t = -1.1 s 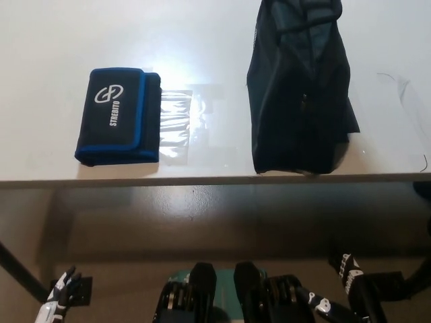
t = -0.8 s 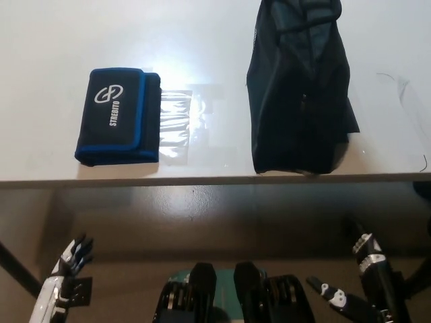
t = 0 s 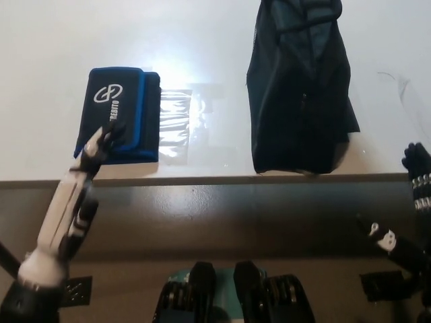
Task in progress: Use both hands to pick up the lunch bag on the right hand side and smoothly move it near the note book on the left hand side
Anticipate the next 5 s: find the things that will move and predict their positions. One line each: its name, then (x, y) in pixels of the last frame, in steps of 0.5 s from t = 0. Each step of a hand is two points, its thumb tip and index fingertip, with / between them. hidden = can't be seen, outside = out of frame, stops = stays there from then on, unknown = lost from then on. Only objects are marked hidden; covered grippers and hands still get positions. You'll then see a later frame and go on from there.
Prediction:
dark lunch bag: (300, 83) (300, 83) (300, 83) (300, 83) (299, 82) (296, 78) (283, 79) (230, 81) (191, 80) (180, 79) (187, 80)
left robot hand: (92, 201)/(113, 123) (150, 125)/(167, 66) (214, 57)/(220, 25) (230, 37)/(232, 29) (248, 38)/(248, 44) (266, 46)/(261, 52) (255, 48)/(255, 52) (189, 51)/(196, 53) (144, 44)/(155, 45) (134, 41)/(145, 42) (122, 71)/(127, 69)
right robot hand: (358, 217)/(419, 143) (354, 170)/(414, 104) (349, 133)/(405, 76) (345, 117)/(395, 71) (340, 85)/(381, 49) (330, 66)/(355, 43) (316, 64)/(329, 51) (266, 62)/(271, 48) (226, 60)/(229, 44) (208, 61)/(214, 42) (224, 83)/(243, 57)

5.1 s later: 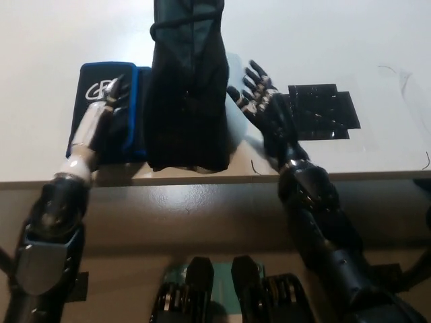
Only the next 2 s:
left robot hand: (119, 78)/(123, 75) (81, 150)/(77, 131) (61, 250)/(60, 218) (44, 282)/(44, 256) (38, 276)/(35, 250)
right robot hand: (228, 88)/(251, 61) (293, 137)/(327, 97) (337, 199)/(378, 153) (348, 243)/(392, 200) (338, 258)/(380, 217)

